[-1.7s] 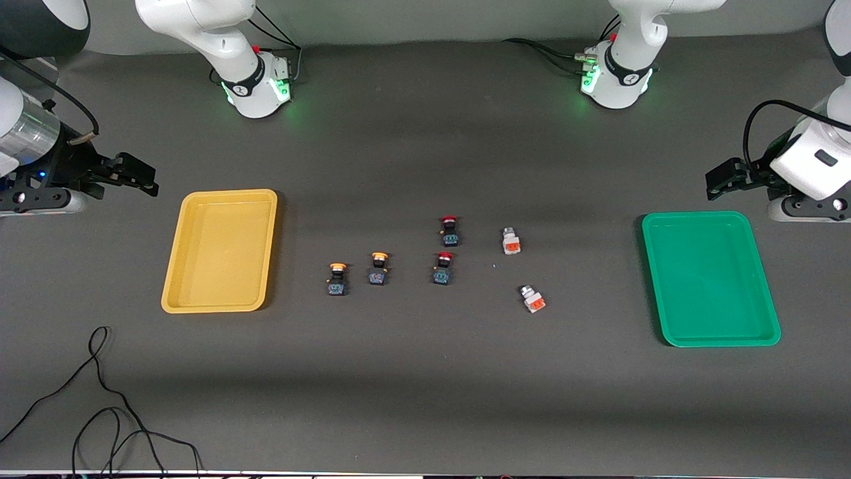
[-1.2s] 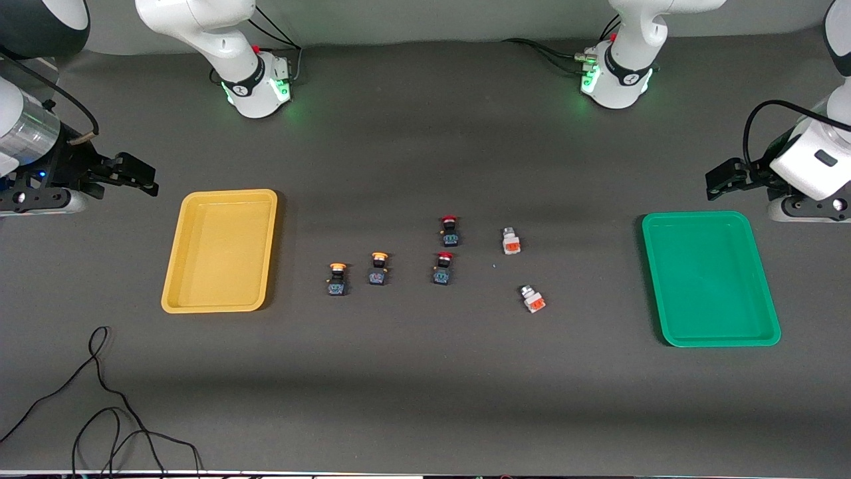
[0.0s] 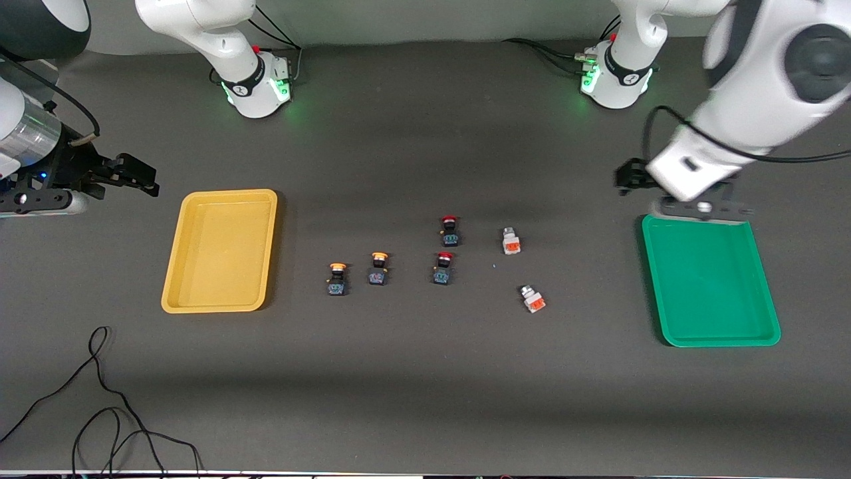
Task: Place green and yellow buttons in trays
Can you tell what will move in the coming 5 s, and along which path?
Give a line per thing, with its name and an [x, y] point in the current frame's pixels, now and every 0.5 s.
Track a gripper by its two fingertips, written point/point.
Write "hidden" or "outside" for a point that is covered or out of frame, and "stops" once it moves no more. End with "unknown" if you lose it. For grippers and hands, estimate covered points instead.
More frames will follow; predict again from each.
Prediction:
yellow-capped black button: [336, 278] [336, 278] [336, 278] [336, 278] [336, 278] [336, 278] [336, 278] [332, 279] [310, 276] [269, 266] [228, 255]
white and orange button: [511, 241] [511, 241] [511, 241] hidden hidden hidden hidden hidden [643, 219] [662, 242] [680, 264]
robot's left gripper: [621, 191]/[672, 195] [490, 163]/[536, 166] [482, 197]/[524, 198] [497, 228]/[534, 229] [493, 243]/[526, 242] [499, 245]/[517, 244] [507, 253]/[523, 252] [556, 202]/[576, 198] [686, 222]/[707, 222] [724, 251]/[745, 251] [682, 274]/[698, 273]
robot's right gripper: [106, 195]/[156, 192] [116, 194]/[165, 191] [205, 194]/[251, 192] [251, 229]/[293, 228] [291, 255]/[328, 256] [303, 270]/[338, 272] [309, 282]/[343, 284] [318, 285]/[336, 286] [302, 279]/[318, 281] [222, 244]/[240, 245] [203, 254]/[220, 253]

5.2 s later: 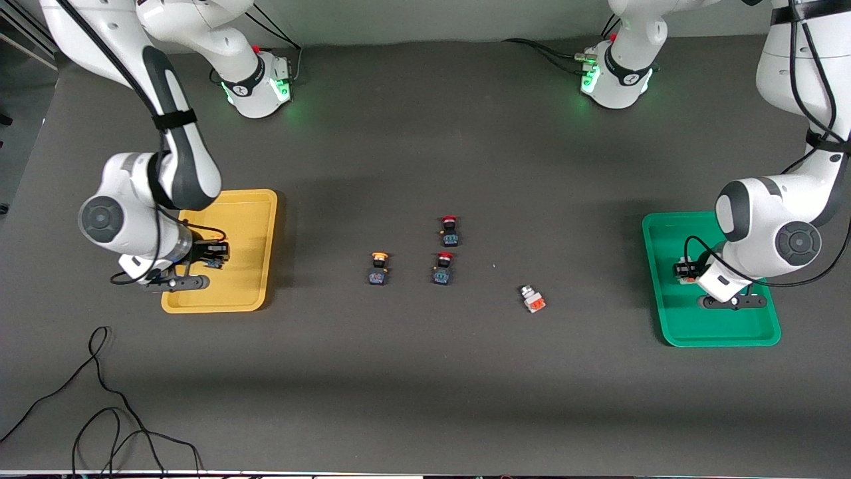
yellow-capped black button: [214, 251] [233, 256] [238, 259] [238, 259] hidden [238, 259] [238, 259] hidden hidden [238, 259] [238, 259]
yellow-capped black button: [378, 269] [378, 269] [378, 269] [378, 269] [378, 269] [378, 269] [381, 270] [356, 260] [328, 250] [248, 242] [186, 251]
white and orange button: [533, 299] [533, 299] [533, 299] [533, 299] [533, 299] [533, 299] [533, 299] [533, 298] [532, 296] [545, 257] [682, 248]
robot's left gripper: [678, 275]/[696, 274] [686, 277]/[724, 273] [725, 263]/[771, 260] [638, 280]/[682, 279] [536, 282]/[573, 267] [524, 298]/[555, 279] [519, 305]/[548, 288] [521, 307]/[542, 295] [525, 306]/[538, 299] [542, 256]/[559, 249] [673, 251]/[694, 249]
robot's right gripper: [209, 259]/[225, 258] [227, 264]/[242, 263] [224, 266]/[250, 263] [224, 265]/[257, 263] [276, 265]/[312, 271] [348, 277]/[382, 285] [365, 276]/[397, 283] [376, 277]/[390, 280] [347, 269]/[363, 273] [243, 249]/[262, 252] [171, 259]/[190, 259]

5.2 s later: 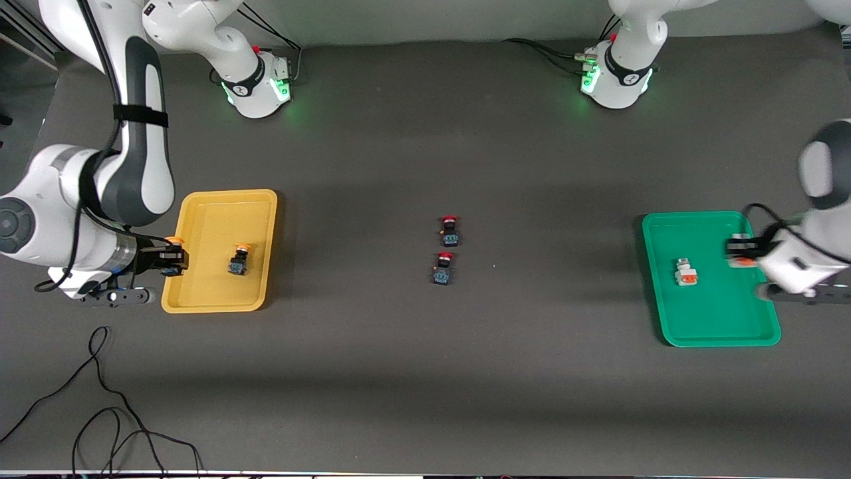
yellow-capped black button: [172, 255] [185, 259] [194, 263] [201, 266] stops
white and orange button: [741, 251] [730, 262] [724, 268] stops
robot's left gripper: [728, 254]/[749, 254] [727, 266]/[744, 266] [713, 269]/[734, 269] [730, 269]/[770, 270] [788, 223]/[846, 229] [762, 201]/[826, 211] [730, 203]/[791, 212] [723, 206]/[781, 207] [717, 205]/[773, 202] stops
robot's right gripper: [167, 266]/[184, 265] [179, 268]/[194, 266] [196, 272]/[210, 271] [196, 275]/[216, 272] [174, 275]/[206, 269] [143, 250]/[181, 245] [93, 206]/[140, 204] [79, 200]/[129, 199] [88, 202]/[139, 200] [87, 204]/[137, 202] [78, 206]/[126, 205]

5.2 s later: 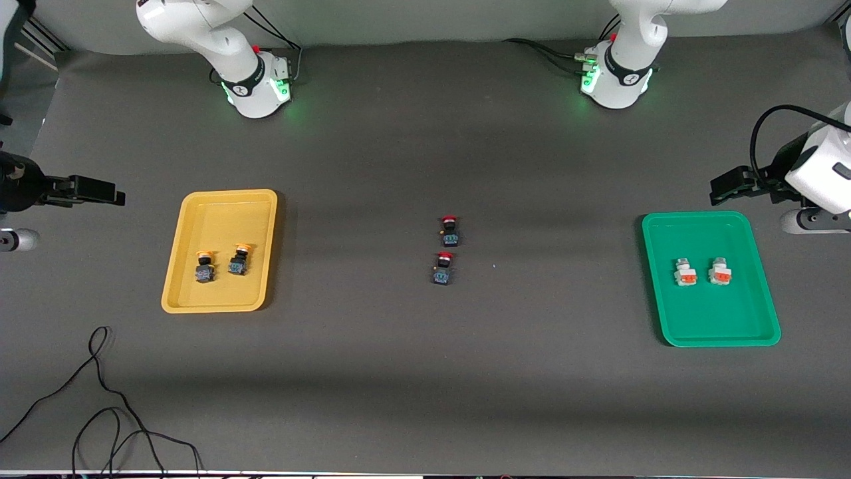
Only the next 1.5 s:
robot's right gripper: [75, 201]/[123, 200] [71, 198]/[121, 194] [86, 186]/[136, 181] [93, 190]/[143, 184]

